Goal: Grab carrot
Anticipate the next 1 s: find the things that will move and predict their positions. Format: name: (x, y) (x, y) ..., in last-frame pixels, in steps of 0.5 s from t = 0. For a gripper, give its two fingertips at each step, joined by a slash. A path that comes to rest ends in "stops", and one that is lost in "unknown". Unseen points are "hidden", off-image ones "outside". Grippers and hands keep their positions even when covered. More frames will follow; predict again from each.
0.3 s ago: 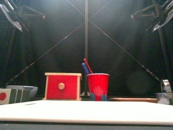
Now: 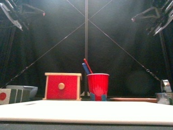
left gripper: (44, 15)/(44, 14) (47, 23)/(47, 21) (48, 25)/(48, 24)
right gripper: (133, 21)/(133, 20) (157, 32)/(156, 31) outside

